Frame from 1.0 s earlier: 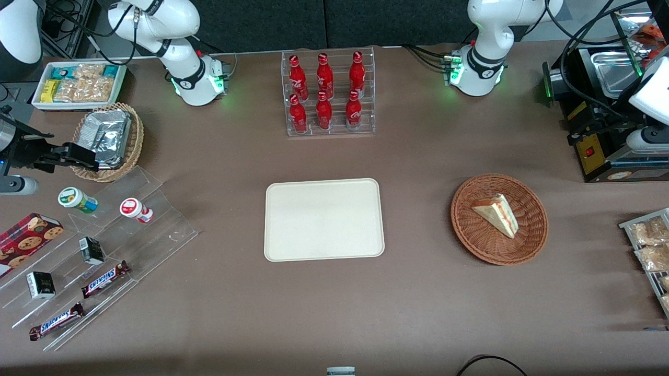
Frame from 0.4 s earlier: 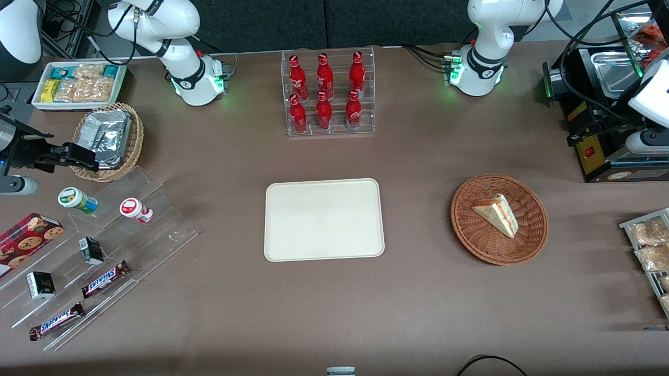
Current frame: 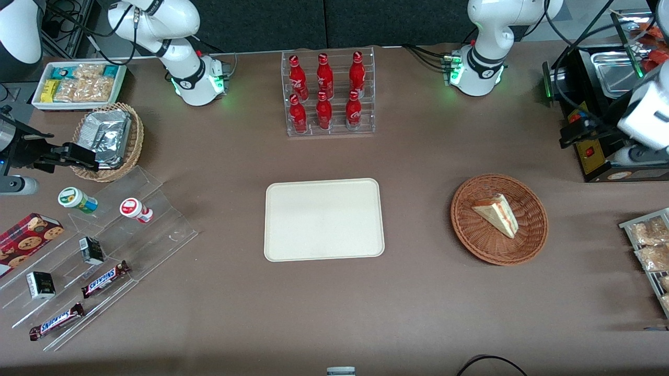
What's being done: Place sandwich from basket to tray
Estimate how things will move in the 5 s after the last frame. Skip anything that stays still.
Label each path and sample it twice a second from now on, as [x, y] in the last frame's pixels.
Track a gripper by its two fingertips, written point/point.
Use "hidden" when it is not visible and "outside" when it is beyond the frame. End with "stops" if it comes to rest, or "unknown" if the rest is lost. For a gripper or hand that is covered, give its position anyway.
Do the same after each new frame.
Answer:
triangular sandwich: [498, 214] [498, 214] [498, 214] [498, 214] [498, 214] [498, 214] [498, 214] [498, 214] [498, 215] [454, 211] [404, 206]
gripper: [562, 145]/[605, 141] [537, 186]/[568, 168] [514, 217]/[535, 193] [496, 230]/[512, 206] [489, 226]/[504, 204] [489, 226]/[504, 203] [497, 227]/[513, 203] [491, 221]/[506, 199] [493, 217]/[502, 204] [481, 201]/[487, 194] [407, 172]/[412, 169]

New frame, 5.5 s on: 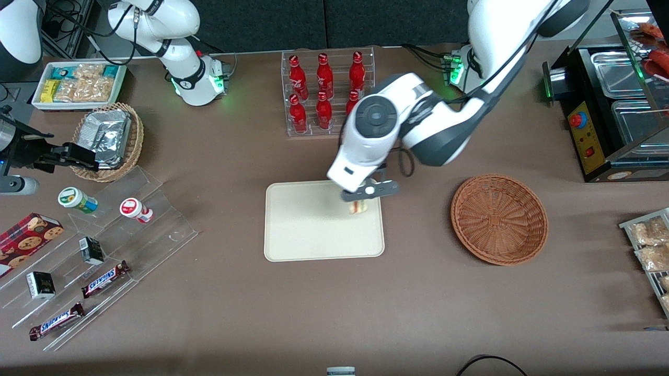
triangular sandwich: [358, 202] [334, 212] [330, 217] stops
gripper: [353, 177]/[358, 176] [329, 196]/[333, 196] [330, 208]/[335, 207] [322, 212]/[338, 211] [337, 216]/[366, 209] [399, 214]/[431, 208] [483, 196]/[516, 195] [536, 164]/[574, 162] [564, 161]/[605, 157] [573, 157]/[616, 155] [574, 145]/[620, 143]

